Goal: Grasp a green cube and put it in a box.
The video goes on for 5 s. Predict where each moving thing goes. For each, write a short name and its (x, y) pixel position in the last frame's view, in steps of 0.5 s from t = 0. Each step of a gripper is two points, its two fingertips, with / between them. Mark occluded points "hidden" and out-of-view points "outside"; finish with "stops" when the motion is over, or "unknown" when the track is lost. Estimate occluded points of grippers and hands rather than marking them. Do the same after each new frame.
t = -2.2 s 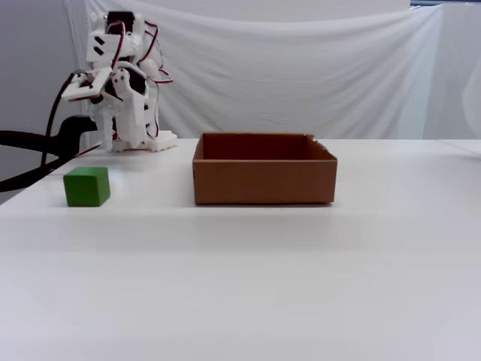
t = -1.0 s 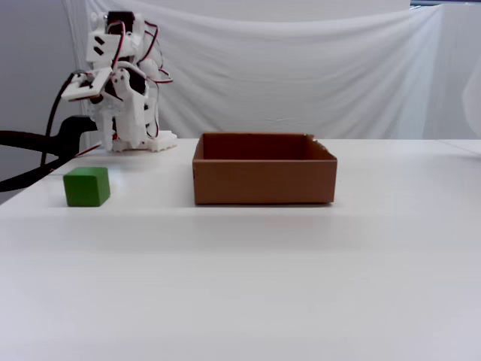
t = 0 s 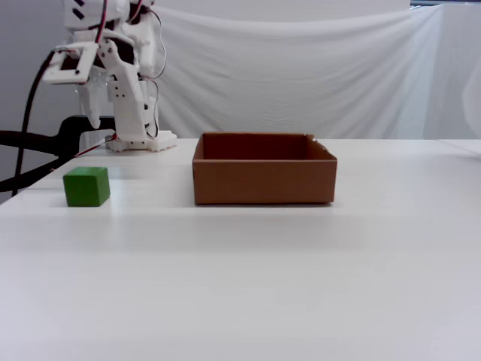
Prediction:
green cube: (87, 187) (87, 187) (87, 187) (87, 187) (87, 187) (87, 187) (88, 187) (90, 182) (107, 154) (178, 131) (243, 139)
white robot gripper: (96, 126)/(141, 126) (64, 138)/(117, 134) (56, 158)/(112, 156) (62, 175)/(117, 174) (63, 183)/(116, 184) (65, 187)/(113, 191) (67, 188)/(108, 196) (70, 184)/(110, 191) (87, 156)/(128, 162) (159, 136)/(199, 139) (223, 142)/(262, 145)

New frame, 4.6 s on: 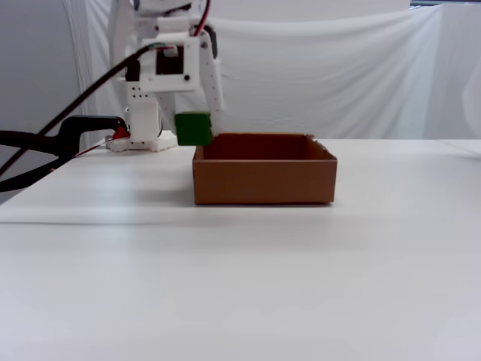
green cube: (194, 129) (255, 142) (257, 163) (258, 167) stops
white robot gripper: (176, 133)/(215, 135) (234, 144)/(274, 147) (237, 163)/(281, 166) (191, 143)/(236, 145) (134, 114)/(179, 113) (100, 121)/(139, 120) (97, 145)/(128, 145) (106, 151)/(135, 152) (113, 152)/(140, 152) (116, 151)/(142, 149) (116, 150)/(142, 148)

